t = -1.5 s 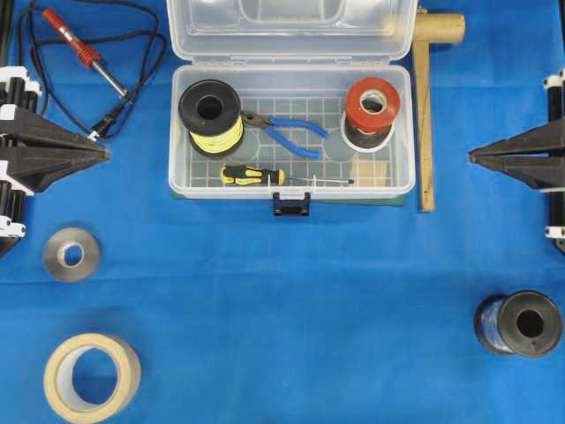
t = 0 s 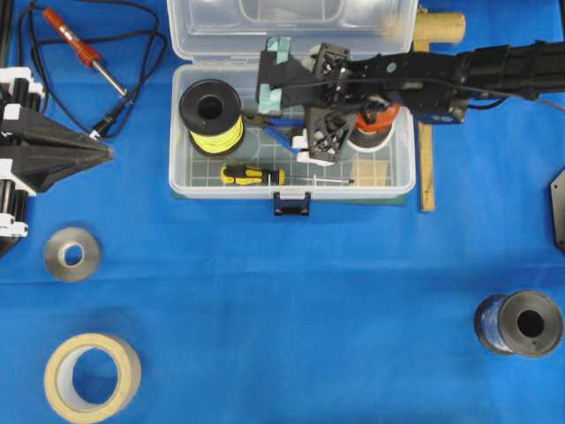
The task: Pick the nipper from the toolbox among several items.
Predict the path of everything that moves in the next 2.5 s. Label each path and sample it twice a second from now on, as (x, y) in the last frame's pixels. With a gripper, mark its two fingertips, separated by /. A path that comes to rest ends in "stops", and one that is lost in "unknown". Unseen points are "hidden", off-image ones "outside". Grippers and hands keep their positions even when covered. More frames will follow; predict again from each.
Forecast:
blue-handled nipper: (282, 132) (280, 129) (279, 93) (280, 148) (281, 224) (282, 284)
right gripper: (272, 111)/(272, 46) (270, 115)/(273, 52) (297, 74)/(299, 40) (299, 133)/(301, 94) (294, 217)/(296, 163) (290, 283)/(292, 217)

